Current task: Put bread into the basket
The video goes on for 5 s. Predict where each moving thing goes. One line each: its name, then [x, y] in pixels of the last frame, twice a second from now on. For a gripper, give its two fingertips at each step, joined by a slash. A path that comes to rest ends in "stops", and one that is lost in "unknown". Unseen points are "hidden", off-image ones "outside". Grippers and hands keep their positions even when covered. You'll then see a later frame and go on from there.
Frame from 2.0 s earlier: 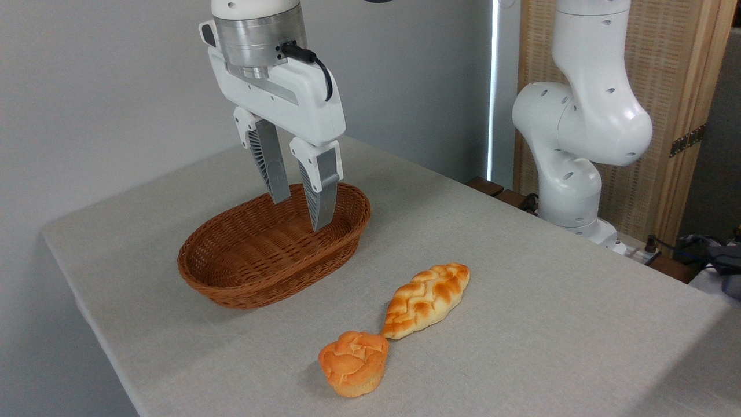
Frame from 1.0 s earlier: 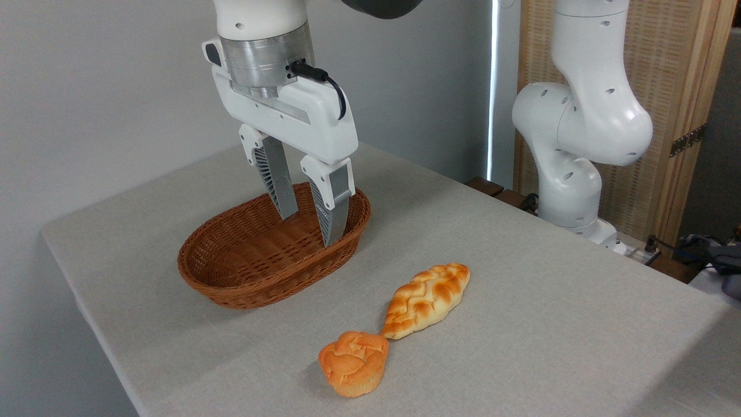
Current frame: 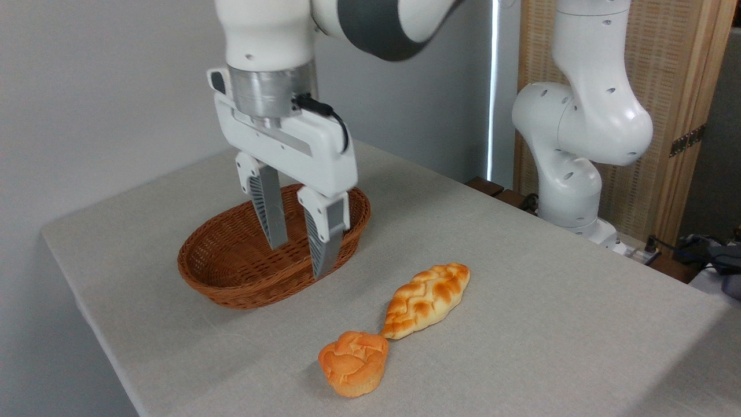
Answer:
round orange bread roll: [353, 364] [353, 364] [353, 364] [356, 364] [365, 365] [375, 365] [382, 364] [388, 364] [367, 347] [339, 327] [311, 307]
robot gripper: [279, 246]/[322, 276] [313, 293]/[357, 323] [323, 311]/[366, 344] [330, 325]/[372, 357] [337, 342]/[376, 375] [343, 353]/[381, 385] [351, 356]/[389, 390] [360, 360]/[397, 394] [341, 345]/[373, 377] [315, 326]/[342, 354] [289, 307]/[311, 331]

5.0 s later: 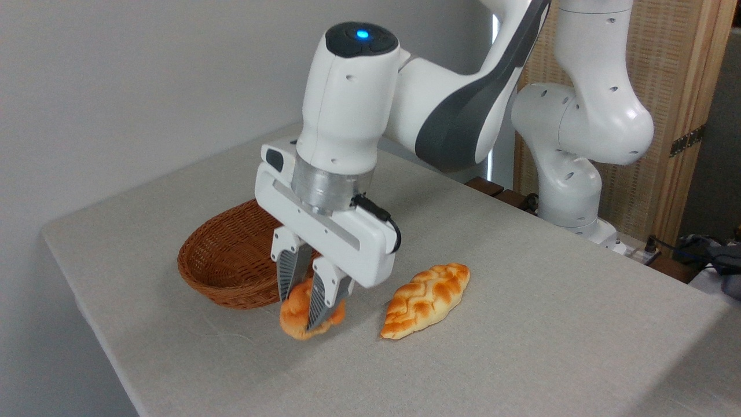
round orange bread roll: [311, 307] [269, 236] [243, 232] [248, 260] [253, 268] stops
robot gripper: [289, 307]/[311, 331] [248, 233]/[271, 254] [222, 230]/[245, 252] [216, 234]/[248, 261] [209, 230]/[245, 258] [219, 205]/[253, 230] [255, 195]/[289, 211] [276, 180]/[309, 197] [274, 179]/[310, 201] [271, 181]/[310, 206] [271, 189]/[310, 215]

